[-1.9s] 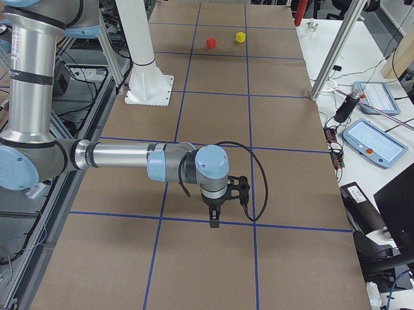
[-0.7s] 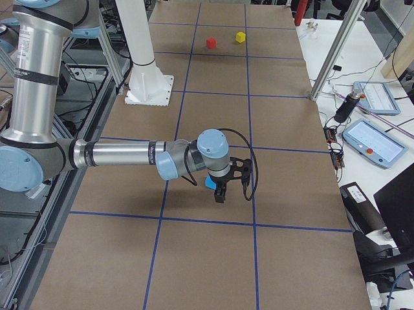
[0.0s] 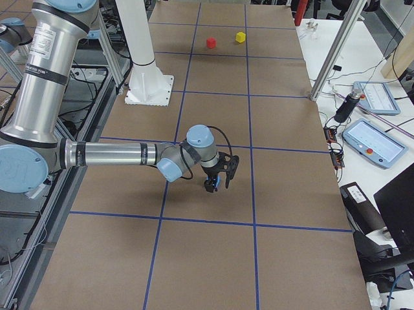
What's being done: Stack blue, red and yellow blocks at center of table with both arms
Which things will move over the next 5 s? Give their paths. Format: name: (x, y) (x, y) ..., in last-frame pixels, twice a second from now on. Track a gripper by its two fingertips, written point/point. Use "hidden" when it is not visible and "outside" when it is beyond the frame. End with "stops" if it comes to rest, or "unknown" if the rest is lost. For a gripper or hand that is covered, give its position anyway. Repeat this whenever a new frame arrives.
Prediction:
blue block: (212, 182) (212, 182) (212, 182) (214, 176) (220, 163) (227, 129) (233, 96) (227, 91) stops
robot's left gripper: outside outside outside outside outside outside outside outside outside outside (239, 9)/(232, 13)
robot's right gripper: (223, 172)/(216, 190) (218, 171)/(212, 187) (213, 173)/(208, 189) (212, 179)/(209, 187) (218, 160)/(216, 169) (232, 124)/(232, 132) (233, 92)/(232, 98) (226, 89)/(226, 94) (225, 85)/(224, 93) (246, 87)/(245, 98) (264, 107)/(267, 121)

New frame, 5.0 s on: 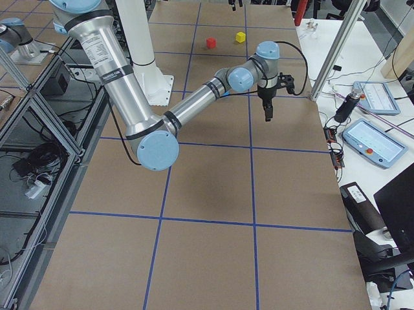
red block: (211, 43) (211, 43) (211, 43) (210, 44) (211, 47) (215, 54) (219, 61) (222, 68) (224, 75) (226, 82) (225, 84)
robot's left gripper: (239, 9)/(233, 13) (226, 30)/(219, 33) (217, 38)/(209, 42) (212, 41)/(204, 45) (210, 45)/(205, 47) (215, 46)/(210, 48) (222, 54)/(219, 58) (223, 70)/(221, 75) (226, 80)/(224, 85) (226, 82)/(225, 87) (224, 83)/(223, 89)
robot's right gripper: (264, 106)/(267, 120) (263, 155)/(270, 174) (243, 193)/(250, 216) (234, 206)/(240, 231) (231, 209)/(237, 234) (219, 224)/(222, 251) (218, 225)/(217, 252) (221, 223)/(220, 249) stops

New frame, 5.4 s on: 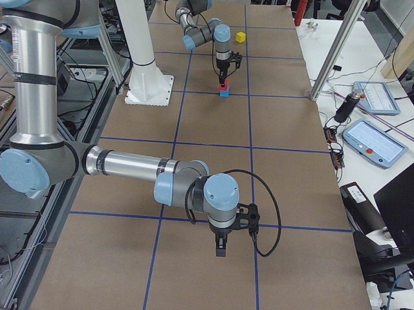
robot's left gripper: (224, 83)/(222, 89) (224, 83)/(223, 89) (225, 83)/(223, 89) (228, 81)/(225, 88) (235, 69)/(231, 77) (247, 46)/(239, 52) (250, 32)/(242, 36) (245, 32)/(238, 36) (243, 33)/(237, 38) (242, 36)/(235, 40) (242, 38)/(238, 40)

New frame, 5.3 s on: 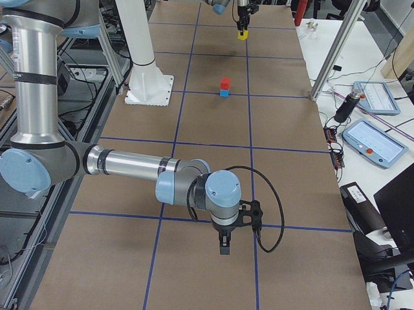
yellow block: (243, 35) (235, 47) (228, 59) (225, 70) (225, 74) stops
robot's left gripper: (244, 35)/(240, 37) (242, 37)/(240, 40) (228, 57)/(228, 61) (226, 70)/(226, 75) (226, 73)/(225, 78) (227, 74)/(226, 80) (227, 71)/(225, 80) (234, 56)/(230, 63) (243, 27)/(237, 33) (242, 2)/(235, 8) outside

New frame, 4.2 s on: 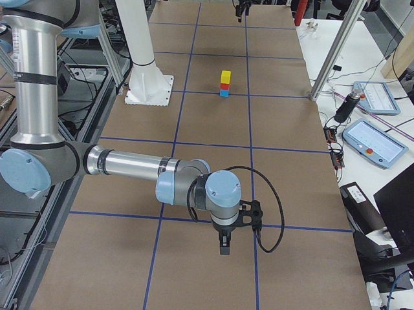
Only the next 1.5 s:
robot's left gripper: (245, 18)/(238, 24) outside/(232, 2) outside outside

